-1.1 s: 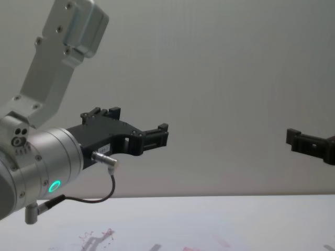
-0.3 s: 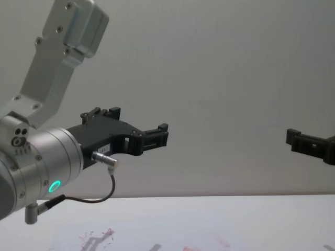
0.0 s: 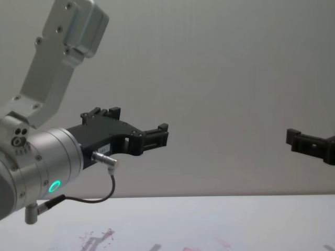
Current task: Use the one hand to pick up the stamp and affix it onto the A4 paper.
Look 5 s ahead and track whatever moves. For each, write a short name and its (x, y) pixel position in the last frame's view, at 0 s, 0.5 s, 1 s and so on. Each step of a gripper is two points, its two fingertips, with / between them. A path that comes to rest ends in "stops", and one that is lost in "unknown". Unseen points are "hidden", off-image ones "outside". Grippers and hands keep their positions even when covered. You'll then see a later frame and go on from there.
wooden block stamp: hidden hidden hidden hidden hidden hidden hidden (334, 248) (317, 217) (271, 219) (227, 228)
right gripper: (289, 136)/(334, 124) (307, 145)/(334, 132) outside outside outside outside outside outside (307, 204)/(319, 197) (265, 214)/(276, 207) (221, 224)/(230, 216)

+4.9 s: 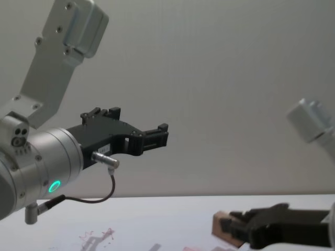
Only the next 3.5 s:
wooden block stamp: (229, 229) (219, 225) (209, 221) (223, 206) (273, 175) hidden hidden hidden
white A4 paper with red marks: (148, 240) (143, 238) (139, 236) (136, 236) (136, 238) (135, 239) stops
right gripper: (222, 225)/(232, 216) (213, 221)/(222, 213) (203, 217)/(212, 209) (217, 202)/(227, 194) (267, 168)/(279, 162) outside outside outside

